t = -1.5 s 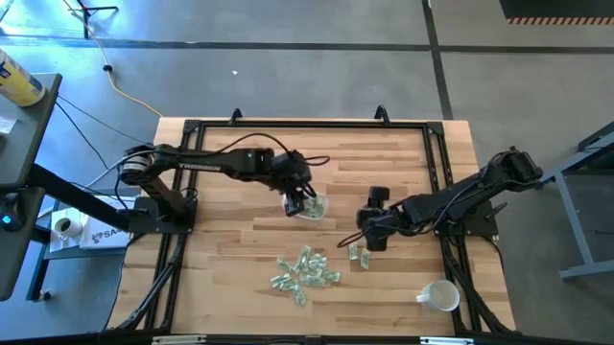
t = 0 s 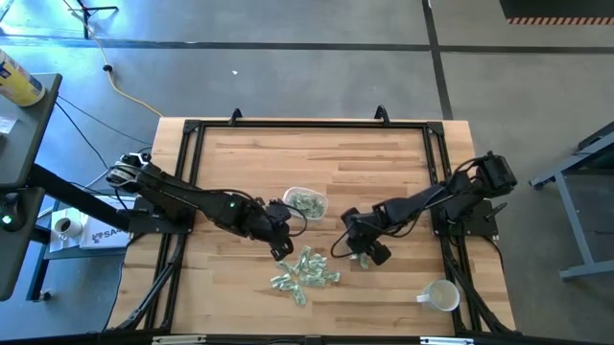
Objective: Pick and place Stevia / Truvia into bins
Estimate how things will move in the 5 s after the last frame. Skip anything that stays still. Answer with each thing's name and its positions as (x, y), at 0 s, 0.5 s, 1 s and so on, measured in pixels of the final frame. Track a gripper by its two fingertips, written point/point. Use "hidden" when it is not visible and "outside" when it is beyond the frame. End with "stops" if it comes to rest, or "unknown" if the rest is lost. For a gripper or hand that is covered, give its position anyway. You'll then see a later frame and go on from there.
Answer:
green sweetener packet: (353, 252) hidden hidden hidden hidden (307, 203) (307, 203) (307, 203) (307, 203) (307, 203) hidden
robot's left gripper: (281, 225)/(288, 236) (281, 225)/(288, 236) (281, 223)/(288, 234) (264, 205)/(270, 213) (250, 204)/(256, 210) (258, 208)/(263, 213) stops
robot's right gripper: (357, 250)/(349, 240) (351, 235)/(350, 234) (341, 221)/(341, 220) (312, 214)/(312, 214) (302, 202)/(302, 198) (352, 224)/(347, 212) (373, 254)/(363, 243) (368, 257)/(360, 245) (356, 239)/(356, 239) (331, 209)/(331, 209) (317, 208)/(317, 208)

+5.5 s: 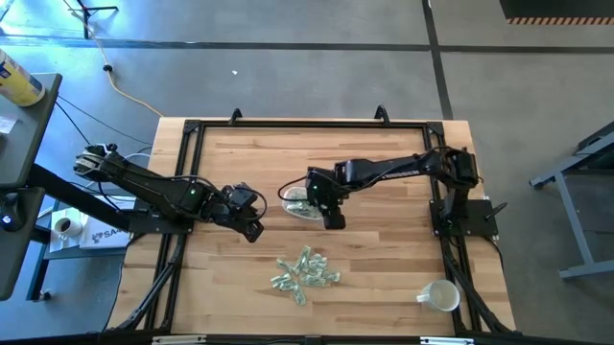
green sweetener packet: (318, 261) (318, 261) (318, 261) (317, 257) (315, 247) (314, 241) hidden hidden (318, 232) stops
robot's right gripper: (322, 216)/(320, 207) (334, 248)/(329, 237) (319, 263)/(315, 252) (321, 262)/(320, 254) (318, 239)/(318, 239) (318, 238)/(318, 232) (320, 248)/(319, 238) (321, 242)/(321, 242) (315, 205)/(315, 204) (319, 208)/(320, 202) (325, 230)/(326, 219)

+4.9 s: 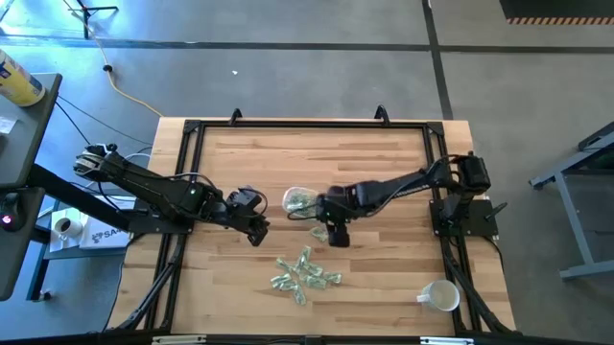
green sweetener packet: (319, 234) hidden hidden (309, 231) (297, 207) (298, 201) (298, 201) (298, 201) (298, 201) (298, 201) hidden
robot's right gripper: (328, 229)/(328, 218) (320, 239)/(323, 228) (321, 232)/(323, 228) (315, 235)/(315, 235) (304, 197)/(304, 196) (313, 226)/(312, 215) (334, 272)/(331, 260) (331, 279)/(331, 267) (334, 265)/(334, 259) (314, 230)/(315, 230) (300, 197)/(300, 196)

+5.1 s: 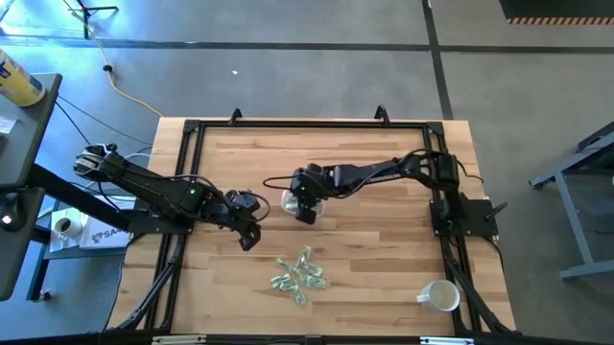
robot's right gripper: (298, 199)/(298, 198) (297, 200)/(298, 196) (301, 197)/(302, 189) (314, 224)/(314, 214) (308, 259)/(306, 248) (308, 253)/(303, 242) (311, 254)/(304, 243) (305, 253)/(299, 241) (310, 258)/(305, 247) (315, 248)/(315, 246) (305, 230)/(305, 230)

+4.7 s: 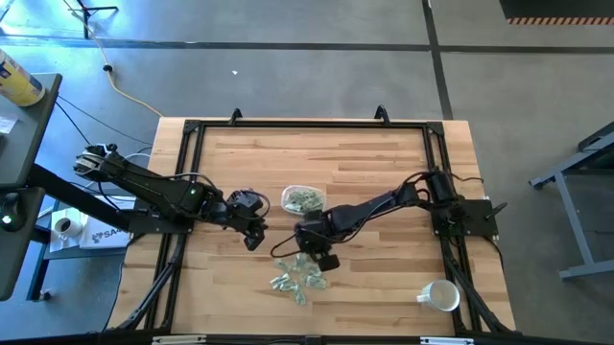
green sweetener packet: (302, 257) hidden hidden (302, 235) hidden hidden hidden hidden hidden hidden hidden
robot's left gripper: (264, 221)/(268, 227) (264, 222)/(268, 228) (263, 224)/(266, 230) (263, 222)/(267, 229) (263, 222)/(267, 229) (263, 224)/(266, 230) (261, 224)/(264, 231) (260, 216)/(263, 223) (256, 209)/(259, 215) stops
robot's right gripper: (313, 245)/(313, 244) (308, 202)/(308, 202) (311, 204)/(311, 204) (312, 206)/(314, 200) (309, 245)/(308, 233) (303, 241)/(305, 229) (307, 241)/(308, 238) (309, 204)/(309, 203) (302, 202)/(303, 198) (303, 210)/(304, 202) (308, 211)/(309, 200)

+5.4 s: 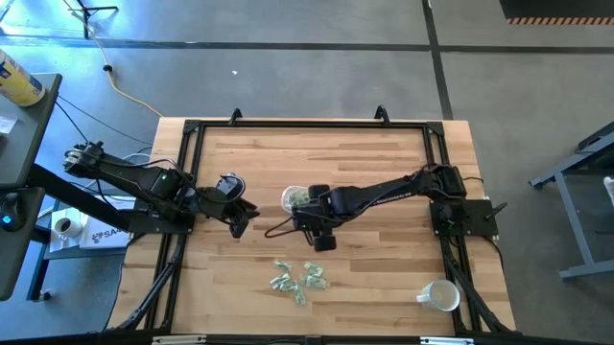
robot's left gripper: (256, 208)/(260, 214) (256, 208)/(260, 214) (256, 210)/(260, 216) (257, 210)/(260, 216) (259, 220)/(262, 226) (259, 220)/(262, 227) (260, 220)/(262, 227) (260, 216)/(263, 224) (262, 211)/(265, 217) stops
robot's right gripper: (316, 225)/(314, 214) (315, 229)/(314, 217) (314, 235)/(314, 224) (312, 258)/(309, 246) (309, 271)/(310, 260) (308, 270)/(311, 260) (314, 260)/(317, 254) (319, 254)/(318, 244) (319, 274)/(312, 262) (325, 262)/(322, 256) (304, 225)/(304, 224)

